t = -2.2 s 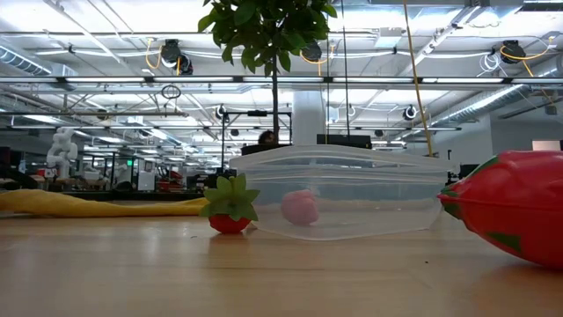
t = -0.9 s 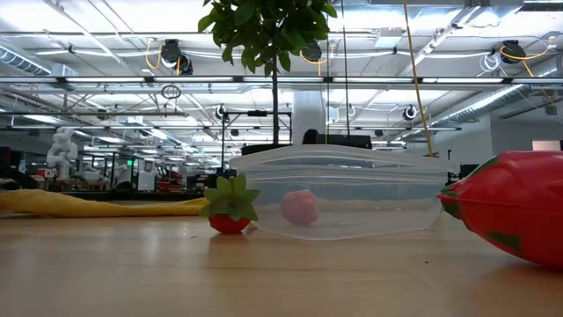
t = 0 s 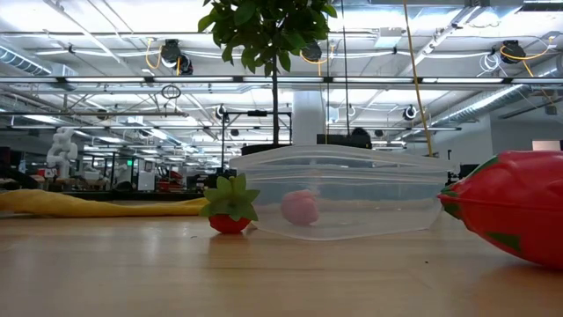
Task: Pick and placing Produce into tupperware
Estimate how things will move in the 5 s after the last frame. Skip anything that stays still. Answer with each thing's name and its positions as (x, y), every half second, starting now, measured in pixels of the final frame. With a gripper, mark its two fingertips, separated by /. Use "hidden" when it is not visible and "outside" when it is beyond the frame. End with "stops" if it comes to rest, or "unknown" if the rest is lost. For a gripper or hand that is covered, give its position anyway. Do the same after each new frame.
orange toy peach: hidden hidden hidden hidden hidden hidden (124, 37) (285, 12) (340, 71) (305, 132) (297, 170)
robot's left gripper: outside outside outside outside outside outside (151, 42)/(131, 20) (312, 1)/outside (351, 78)/(362, 65) (315, 138)/(326, 134) (305, 169)/(317, 169)

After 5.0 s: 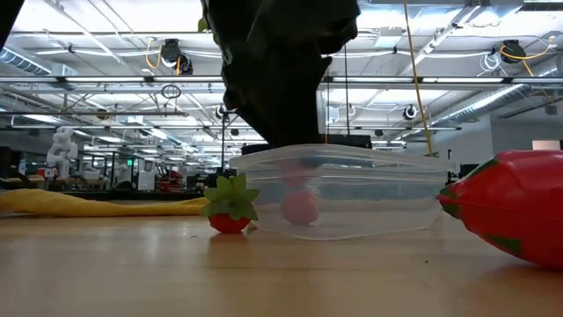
orange toy peach: (297, 170) (292, 172) (288, 172) (281, 175) (281, 175) (281, 175) (280, 181) (277, 191) (275, 201) stops
robot's left gripper: (305, 169)/(317, 169) (301, 173)/(312, 173) (298, 173)/(309, 174) (289, 177)/(300, 178) (289, 177)/(299, 178) (289, 177)/(300, 178) (289, 177)/(299, 179) (287, 180)/(298, 180) (284, 178)/(305, 179) (292, 113)/(315, 94) (195, 27)/outside

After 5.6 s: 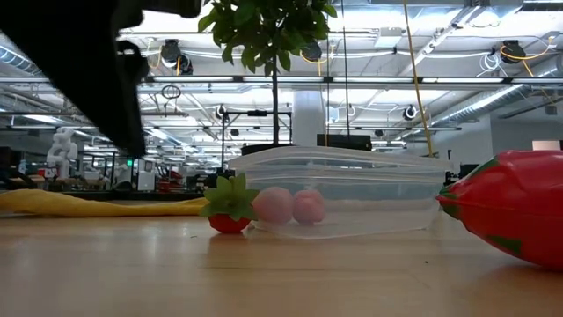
red toy strawberry: (230, 207) (230, 207) (230, 207) (230, 207) (230, 207) (228, 207) (218, 208) (210, 209) (205, 210) (219, 140) (234, 69)
robot's left gripper: (142, 156)/(130, 143) (188, 161)/(184, 155) (201, 160)/(206, 152) (214, 197)/(228, 206) (219, 216)/(236, 235) (216, 217)/(237, 234) (217, 221)/(231, 232) (214, 224)/(223, 231) (208, 226)/(217, 231) (190, 224)/(197, 225) (219, 108)/(226, 90)

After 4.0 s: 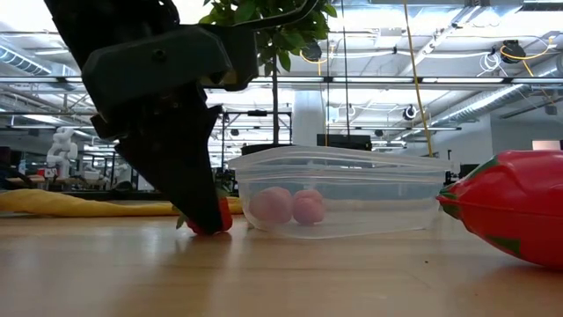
red toy strawberry: (205, 210) (219, 140) (234, 69) (275, 82) (304, 115) (304, 158) (311, 157) (311, 157) (310, 202) stops
robot's left gripper: (208, 226)/(217, 231) (190, 224)/(197, 225) (219, 108)/(226, 90) (283, 104)/(297, 91) (303, 137)/(321, 128) (304, 176)/(322, 174) (309, 176)/(327, 173) (309, 175)/(326, 173) (306, 175)/(330, 172) (304, 72)/(324, 47) (81, 24)/outside

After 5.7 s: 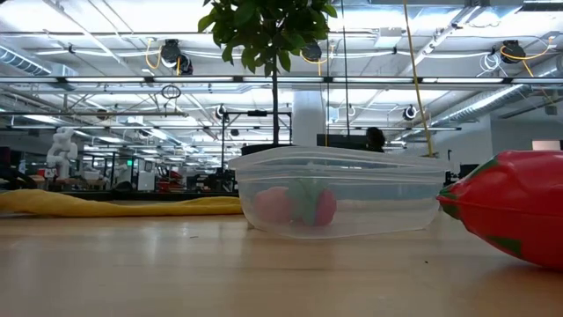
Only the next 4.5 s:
robot's left gripper: outside outside outside outside (43, 82)/(36, 79) (23, 83)/(10, 78) outside outside outside outside

